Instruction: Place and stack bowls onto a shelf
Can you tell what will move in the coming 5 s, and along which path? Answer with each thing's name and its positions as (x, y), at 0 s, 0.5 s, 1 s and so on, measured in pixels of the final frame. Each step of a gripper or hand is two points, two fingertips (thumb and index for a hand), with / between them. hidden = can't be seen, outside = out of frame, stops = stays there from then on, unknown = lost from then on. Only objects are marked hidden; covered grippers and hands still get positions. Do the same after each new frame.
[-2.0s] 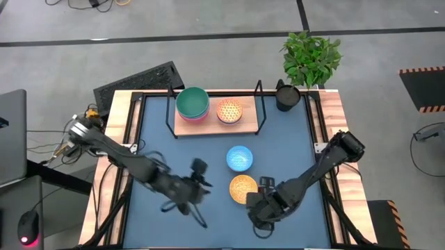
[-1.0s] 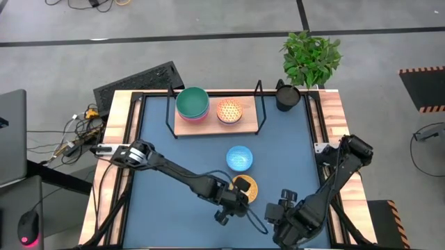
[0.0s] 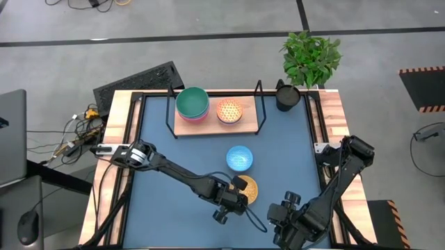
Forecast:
yellow patterned bowl: (243, 189) (237, 185) (226, 116) (231, 102) (231, 104) stops
robot's left gripper: (240, 203)/(239, 203) (232, 199)/(232, 199) (228, 124)/(228, 124) (234, 114)/(234, 114) (235, 117)/(235, 117) (232, 117)/(232, 117) (233, 117)/(233, 117) (233, 117)/(233, 118) (233, 114)/(234, 119) (235, 114)/(235, 120) (238, 126)/(237, 133)

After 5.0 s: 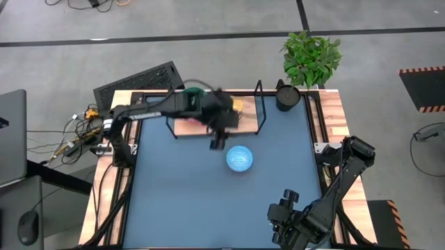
light blue bowl: (239, 158) (239, 158) (239, 158) (239, 158) (239, 158) (238, 159) (237, 153) (235, 138) (228, 100) (229, 95) (229, 99)
robot's left gripper: (238, 126)/(237, 133) (247, 169)/(244, 176) (241, 171)/(239, 178) (236, 173)/(234, 179) (238, 170)/(236, 176) (236, 171)/(236, 172) (232, 172)/(232, 172) (233, 166)/(233, 166) (226, 111)/(226, 111) (232, 110)/(232, 110) (230, 112)/(230, 112)

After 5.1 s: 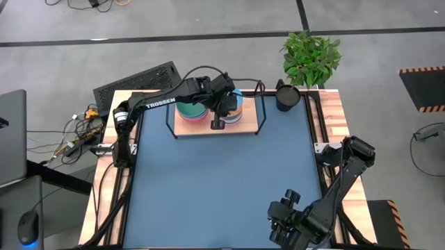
robot's left gripper: (230, 113)/(230, 113) (230, 111)/(230, 111) (230, 115)/(230, 115) (231, 113)/(231, 116) (230, 110)/(230, 117) (230, 110)/(230, 118) (208, 117)/(207, 127) (166, 131)/(163, 143) (158, 139)/(154, 151) (161, 139)/(158, 151) (161, 140)/(158, 152)
robot's right gripper: (269, 218)/(273, 207) (268, 217)/(272, 206) (268, 217)/(273, 206) (268, 217)/(273, 206) (268, 217)/(272, 206) (254, 196)/(259, 185) (243, 136)/(243, 136) (223, 135)/(223, 135) (237, 128)/(237, 128) (235, 122)/(235, 122) (237, 117)/(237, 117)

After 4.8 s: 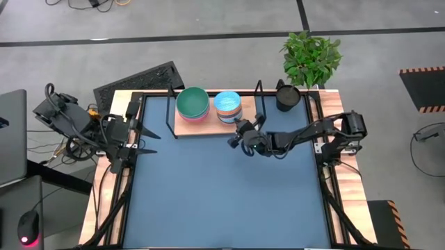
robot's left gripper: (161, 140)/(158, 152) (161, 140)/(158, 152) (161, 140)/(158, 152) (161, 140)/(158, 152) (162, 141)/(159, 152) (161, 147)/(158, 160) (149, 143)/(146, 158) (147, 136)/(144, 148) (151, 139)/(149, 148) (159, 152)/(156, 160) (166, 164)/(163, 172)
robot's right gripper: (236, 118)/(236, 118) (237, 117)/(237, 117) (238, 118)/(238, 118) (236, 122)/(236, 122) (233, 125)/(233, 125) (243, 136)/(246, 132) (286, 123)/(287, 119) (291, 127)/(292, 123) (287, 132)/(288, 129) (281, 139)/(282, 136) (280, 148)/(280, 144)

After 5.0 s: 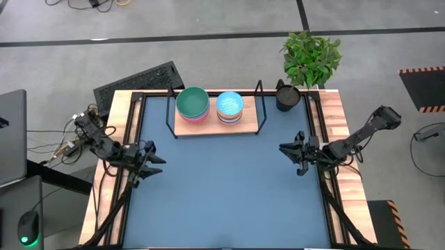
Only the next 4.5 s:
human hand: outside outside outside outside outside outside (0, 235)/(10, 220) (1, 237)/(17, 214) (8, 233)/(20, 217) (9, 234)/(21, 217)

